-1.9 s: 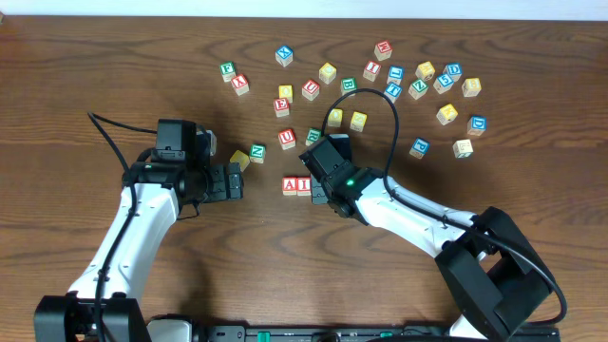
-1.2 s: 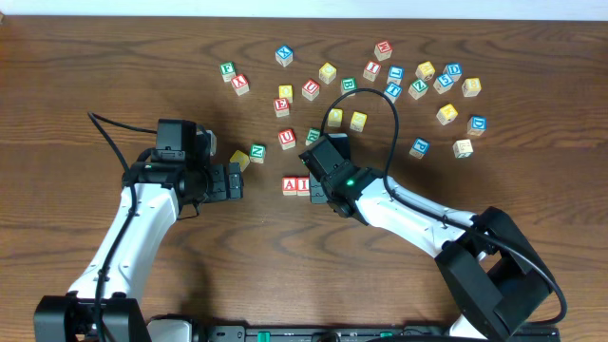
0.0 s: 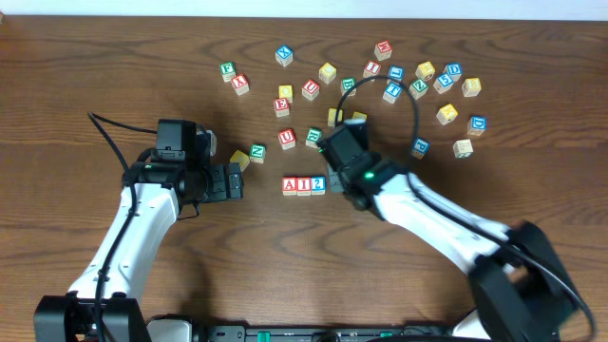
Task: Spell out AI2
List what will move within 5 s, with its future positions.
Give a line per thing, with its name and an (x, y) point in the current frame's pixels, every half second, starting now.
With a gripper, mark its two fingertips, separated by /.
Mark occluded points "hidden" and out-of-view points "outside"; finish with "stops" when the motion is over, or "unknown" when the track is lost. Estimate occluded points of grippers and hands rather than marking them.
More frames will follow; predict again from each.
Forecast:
robot's left gripper: (198, 188)/(241, 183) (198, 188)/(241, 183) (198, 188)/(241, 183) (198, 188)/(241, 183) (196, 191)/(239, 187) (178, 173)/(230, 178) (170, 168)/(227, 181) (177, 176)/(233, 193) (189, 190)/(238, 202) stops
robot's right gripper: (352, 162)/(352, 162) (355, 130)/(401, 124) (355, 131)/(406, 125) stops

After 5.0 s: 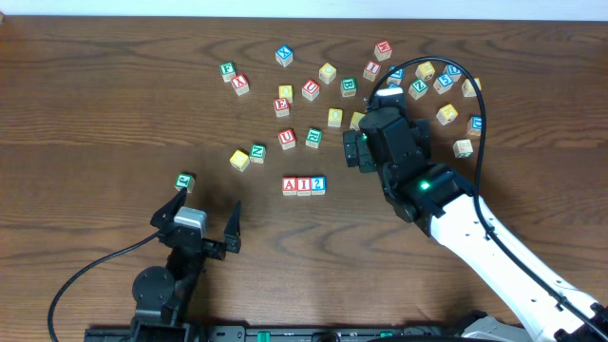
robot's right gripper: (356, 131)/(406, 124) (368, 140)/(420, 130) (420, 121)/(485, 107) (436, 172)/(496, 162) (430, 194)/(485, 184) (433, 197)/(486, 190) stops

